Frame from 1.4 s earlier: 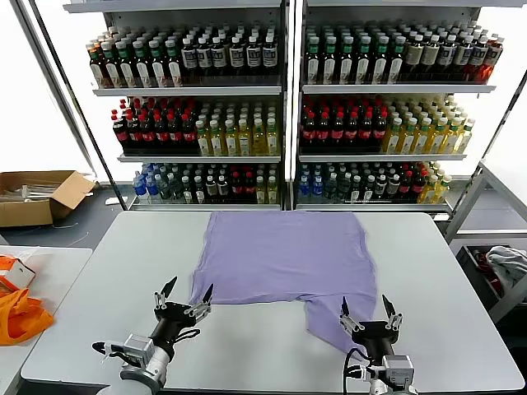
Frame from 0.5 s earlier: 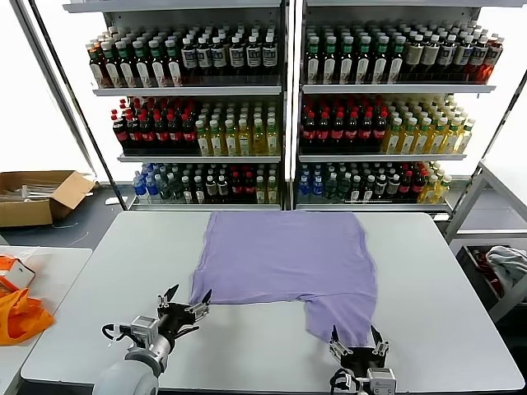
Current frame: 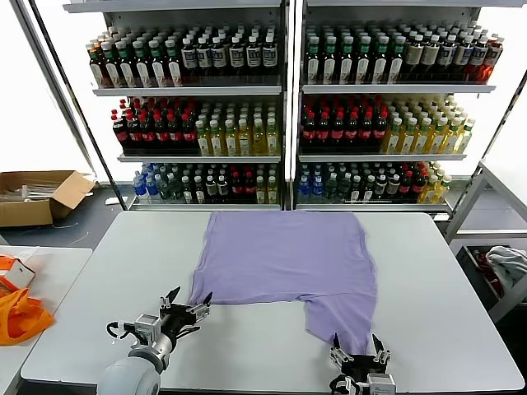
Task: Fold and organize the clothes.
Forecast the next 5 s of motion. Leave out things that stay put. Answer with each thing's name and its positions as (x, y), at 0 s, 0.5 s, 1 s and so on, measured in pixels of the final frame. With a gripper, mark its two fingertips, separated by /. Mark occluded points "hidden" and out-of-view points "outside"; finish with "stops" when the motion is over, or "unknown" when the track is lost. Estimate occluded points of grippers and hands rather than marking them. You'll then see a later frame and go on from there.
purple T-shirt: (291, 266) (292, 266) (292, 265) (292, 265) (291, 263) (288, 248) stops
robot's left gripper: (179, 289)/(210, 293) (180, 293)/(210, 297) (192, 299)/(208, 301) (201, 299)/(203, 299) (202, 278)/(204, 278) (202, 255)/(204, 255) (209, 249)/(211, 249) (212, 247)/(213, 247) (198, 244)/(215, 245) (189, 250)/(218, 252) (187, 256)/(215, 259)
robot's right gripper: (372, 340)/(336, 337) (370, 345)/(335, 342) (359, 344)/(344, 342) (354, 335)/(351, 335) (361, 300)/(359, 300) (360, 258)/(357, 258) (350, 244)/(348, 244) (342, 238)/(339, 238) (353, 232)/(333, 229) (378, 251)/(347, 245) (391, 266)/(358, 260)

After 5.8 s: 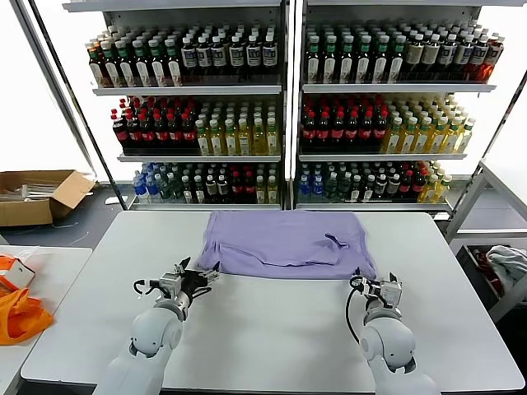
purple T-shirt: (287, 244) (288, 245) (289, 246) (292, 264) (296, 283) (297, 295) (297, 306) (297, 310) stops
robot's left gripper: (191, 260)/(218, 263) (200, 265)/(211, 266) (203, 268)/(205, 269) (196, 266)/(197, 267) (191, 307)/(193, 307) (191, 341)/(193, 342) (187, 333)/(202, 335) (172, 320)/(207, 324) (176, 312)/(211, 316) (181, 299)/(213, 304) (187, 284)/(218, 290)
robot's right gripper: (386, 277)/(361, 272) (374, 282)/(366, 281) (373, 284)/(371, 284) (381, 285)/(378, 284) (401, 333)/(398, 333) (404, 355)/(400, 355) (419, 338)/(390, 337) (410, 325)/(370, 324) (390, 309)/(354, 308) (383, 283)/(350, 280) (372, 258)/(341, 255)

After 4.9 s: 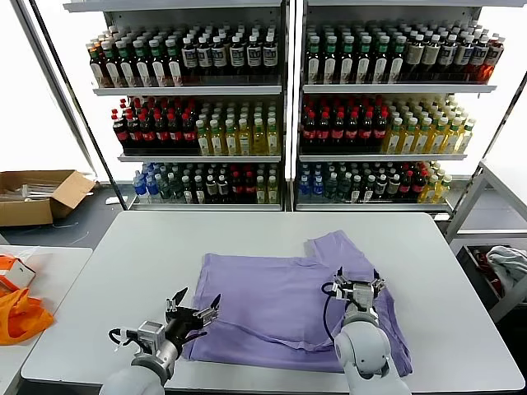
purple T-shirt: (297, 310) (297, 310) (297, 310) (296, 308) (296, 306) (297, 306) (297, 306) (297, 309) (297, 315) (298, 319) (298, 322)
robot's left gripper: (186, 286)/(217, 292) (190, 266)/(218, 272) (189, 253)/(215, 259) (187, 253)/(213, 257) (197, 259)/(210, 261) (210, 264)/(211, 265) (205, 256)/(207, 256) (202, 256)/(203, 256) (205, 278)/(207, 278) (199, 292)/(200, 292) (200, 297)/(202, 297)
robot's right gripper: (372, 262)/(341, 259) (364, 241)/(335, 239) (361, 237)/(334, 237) (357, 236)/(332, 237) (350, 237)/(337, 238) (346, 241)/(344, 241) (352, 230)/(350, 230) (360, 241)/(358, 240) (369, 265)/(367, 264) (378, 281)/(376, 281) (382, 292)/(379, 291)

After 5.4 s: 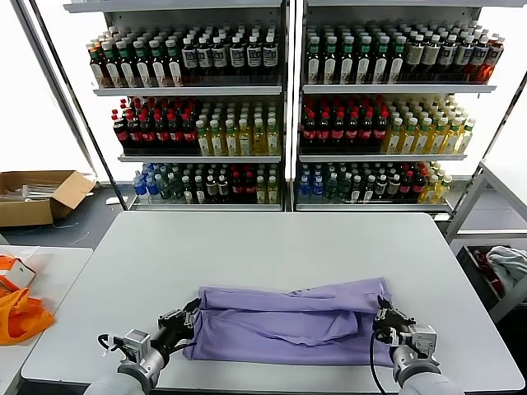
purple T-shirt: (298, 325) (298, 325) (298, 325) (298, 325) (298, 325) (289, 323) (278, 320) (267, 317) (240, 312) (210, 305) (189, 301)
robot's left gripper: (197, 300)/(199, 300) (197, 299)/(200, 300) (190, 293)/(210, 297) (188, 300)/(217, 303) (189, 304)/(218, 305) (200, 307)/(214, 308) (210, 309)/(211, 309) (182, 291)/(184, 291) (90, 259)/(92, 259) (99, 253)/(101, 253) (173, 269)/(175, 270)
robot's right gripper: (381, 301)/(379, 301) (384, 309)/(378, 309) (405, 298)/(376, 297) (421, 284)/(382, 282) (418, 284)/(378, 283) (414, 284)/(375, 283) (410, 285)/(371, 285) (407, 283)/(368, 284) (400, 279)/(362, 280) (406, 281)/(368, 281) (407, 285)/(368, 285)

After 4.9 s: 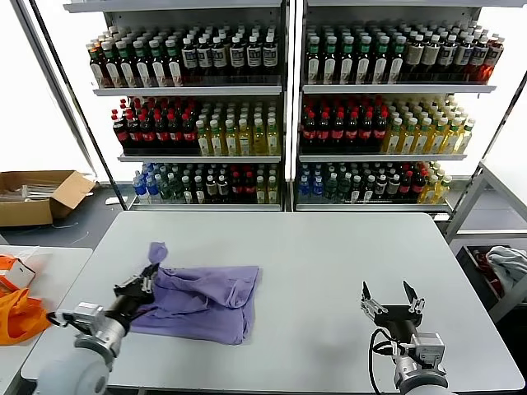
purple T-shirt: (186, 300) (198, 301) (206, 302) (207, 303) (208, 303) (208, 303) (208, 303) (209, 303) (209, 303) (210, 303) (194, 300)
robot's left gripper: (160, 265)/(162, 265) (213, 277)/(215, 277) (233, 280)/(235, 280) (243, 289)/(244, 289) (245, 290)/(260, 291) (200, 269)/(228, 265) (159, 276)/(190, 276) (157, 288)/(185, 287) (163, 295)/(190, 293) (175, 295)/(188, 293) (174, 291)/(176, 290)
robot's right gripper: (406, 284)/(367, 284) (409, 292)/(370, 290) (410, 296)/(371, 295) (403, 297)/(365, 296) (398, 297)/(360, 296) (387, 294)/(350, 294) (383, 293)/(347, 294) stops

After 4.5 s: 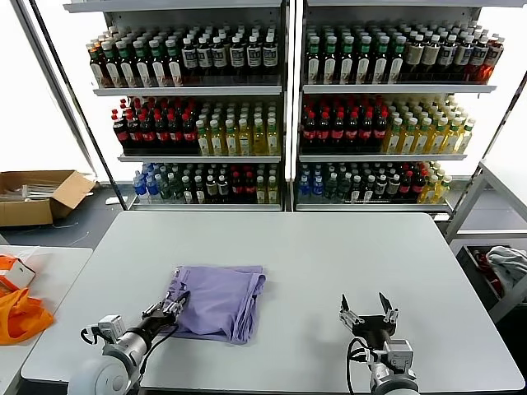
purple T-shirt: (210, 303) (193, 300) (129, 290) (96, 273) (138, 284) (173, 289) (189, 295) stops
robot's left gripper: (175, 294)/(187, 293) (173, 290)/(174, 290) (90, 269)/(92, 269) (94, 241)/(96, 242) (175, 281)/(177, 281) (209, 274)/(212, 275) (221, 264)/(240, 263) (186, 263)/(216, 260) (172, 267)/(203, 262) (171, 268)/(202, 263) (171, 272)/(202, 267)
robot's right gripper: (380, 295)/(344, 296) (380, 294)/(344, 295) (371, 287)/(336, 289) (370, 286)/(336, 287) (377, 295)/(343, 295) (371, 295)/(336, 295) (354, 294)/(321, 290) (296, 282)/(268, 274) (258, 284)/(233, 272) (243, 288)/(221, 277) (243, 280)/(236, 276)

